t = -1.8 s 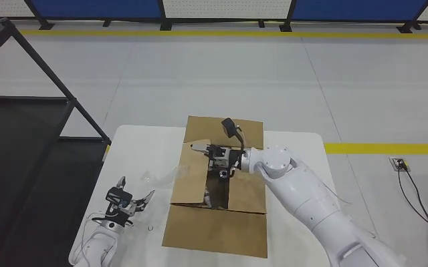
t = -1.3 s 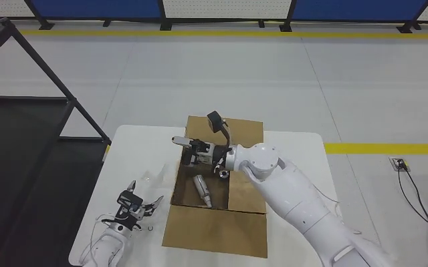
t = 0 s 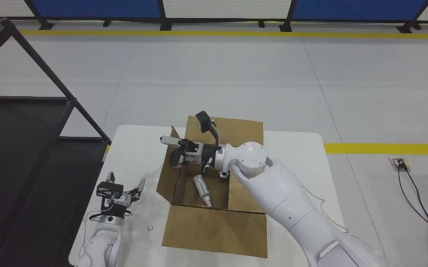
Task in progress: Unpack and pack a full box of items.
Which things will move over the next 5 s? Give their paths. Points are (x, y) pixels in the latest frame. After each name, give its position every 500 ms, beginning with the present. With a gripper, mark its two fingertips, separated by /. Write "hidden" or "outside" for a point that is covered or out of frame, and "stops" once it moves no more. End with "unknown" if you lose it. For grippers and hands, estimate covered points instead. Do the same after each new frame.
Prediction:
clear packing tape strip: (153, 176) (152, 180) (147, 181) (142, 181) (137, 183) (133, 187) (126, 189) (101, 193) (88, 199) (90, 205) (94, 204)
robot's left gripper: (108, 173)/(147, 180) (134, 173)/(167, 186) (129, 170)/(163, 180) (102, 180)/(142, 182) (85, 192)/(129, 191) (74, 198)/(122, 196) (59, 198)/(111, 191) (20, 212)/(81, 193) outside/(61, 201) outside/(68, 210) (7, 226)/(73, 207)
robot's right gripper: (162, 139)/(173, 159) (163, 137)/(174, 157) (164, 137)/(174, 157) (164, 138)/(175, 158) (165, 136)/(175, 157) (164, 134)/(176, 156) (166, 133)/(177, 156) (179, 136)/(187, 156) (162, 150)/(174, 167) (143, 154)/(167, 167) (149, 154)/(174, 166)

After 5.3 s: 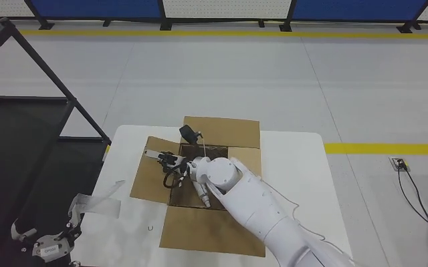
clear packing tape strip: (96, 203) (92, 206) (93, 206) (97, 203) (97, 201) (107, 199) (119, 195) (125, 191) (132, 186) stops
robot's left gripper: (12, 223)/(78, 206) (7, 230)/(74, 210) (9, 227)/(75, 208) (14, 222)/(80, 207) (2, 215)/(77, 204) (2, 213)/(87, 204) (32, 204)/(119, 201) (17, 191)/(97, 186) (61, 179)/(123, 184) (48, 179)/(111, 181) (52, 178)/(114, 181)
robot's right gripper: (146, 152)/(168, 166) (133, 159)/(161, 170) (129, 168)/(161, 173) (130, 159)/(159, 166) (161, 151)/(174, 160) (182, 154)/(190, 176) (180, 159)/(186, 183) (182, 167)/(195, 181) (177, 164)/(207, 171) (188, 163)/(221, 172) (193, 164)/(227, 174)

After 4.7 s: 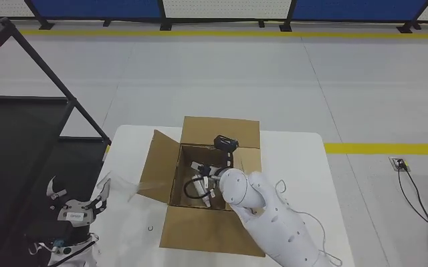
robot's right gripper: (191, 164)/(224, 173) (188, 172)/(224, 179) (187, 179)/(225, 184) (191, 175)/(230, 184) (192, 169)/(231, 179) (192, 163)/(231, 174) (197, 166)/(241, 165) (212, 178)/(251, 168) (221, 179)/(258, 170) (226, 175)/(266, 170) (225, 180)/(264, 172)

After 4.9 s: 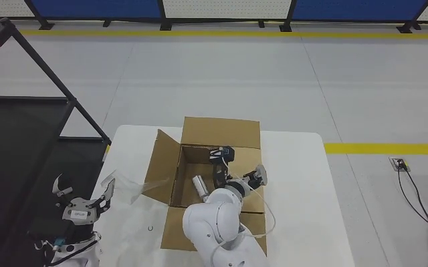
cardboard box: (215, 182) (216, 182) (218, 182) (219, 182) (220, 182) (221, 178) (221, 176) stops
clear packing tape strip: (133, 186) (133, 188) (133, 190) (133, 191) (133, 190) (133, 186) (129, 180) (127, 180) (124, 181) (112, 185) (98, 192)
white bottle: (202, 190) (203, 191) (205, 191) (206, 191) (208, 190) (207, 187) (207, 184) stops
robot's left gripper: (56, 176)/(116, 181) (54, 178)/(115, 182) (54, 178)/(115, 183) (55, 179)/(115, 184) (56, 179)/(116, 184) (59, 176)/(119, 182) (63, 173)/(123, 180) (61, 172)/(121, 179) (61, 173)/(121, 179) (39, 181)/(103, 182) (21, 190)/(87, 187)
robot's right gripper: (228, 177)/(268, 171) (221, 185)/(255, 173) (235, 181)/(247, 176) (244, 177)/(256, 174) (261, 170)/(282, 170) (280, 176)/(307, 181) (275, 180)/(316, 190) (270, 180)/(311, 191) (268, 166)/(308, 181) (218, 162)/(261, 160) (189, 170)/(227, 160)

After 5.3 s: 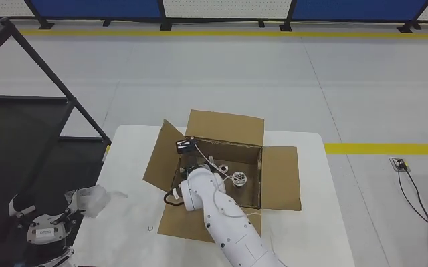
cardboard box: (219, 176) (215, 176) (211, 177) stops
clear packing tape strip: (93, 200) (92, 201) (91, 203) (95, 202) (102, 200) (107, 199) (107, 200) (108, 200) (107, 199) (110, 196) (112, 197)
small metal cylinder: (223, 170) hidden hidden hidden hidden (215, 172) (215, 172) (215, 172) (215, 172) (211, 168) (211, 168)
large perforated metal cylinder: (239, 180) (235, 180) (232, 180) (231, 180) (231, 180) (231, 180) hidden hidden hidden hidden (220, 173)
robot's left gripper: (12, 197)/(80, 191) (7, 203)/(76, 195) (14, 201)/(81, 195) (29, 193)/(94, 191) (38, 190)/(101, 190) (40, 189)/(102, 189) (39, 189)/(102, 189) (40, 189)/(103, 189) (38, 188)/(102, 188) (44, 183)/(106, 185) (44, 183)/(105, 186)
robot's right gripper: (179, 170)/(215, 161) (165, 175)/(200, 161) (173, 167)/(208, 151) (177, 165)/(213, 150) (207, 177)/(240, 158) (217, 189)/(244, 165) (219, 193)/(240, 170) (220, 191)/(239, 172) (224, 184)/(233, 175) (217, 172)/(227, 162) (216, 179)/(228, 168)

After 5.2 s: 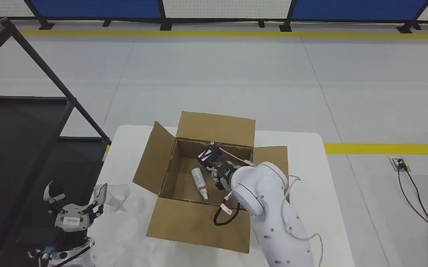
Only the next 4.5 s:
clear packing tape strip: (112, 197) (112, 197) (114, 198) (117, 198) (119, 198) (120, 198) (120, 200) (117, 202) (112, 207) (108, 211)
large perforated metal cylinder: (220, 173) (245, 157) (299, 157) (314, 166) (311, 173) stops
robot's left gripper: (47, 183)/(108, 186) (46, 183)/(107, 186) (48, 184)/(109, 187) (52, 183)/(113, 187) (54, 183)/(115, 188) (56, 183)/(117, 188) (56, 184)/(117, 189) (54, 188)/(115, 192) (44, 198)/(107, 199) (37, 204)/(102, 204)
robot's right gripper: (216, 180)/(228, 169) (241, 161)/(257, 155) (299, 153)/(317, 156) (310, 168)/(326, 171) (307, 173)/(322, 176) (308, 175)/(322, 178) (302, 169)/(335, 176) (298, 137)/(337, 150) (222, 164)/(261, 154) (190, 176)/(225, 163)

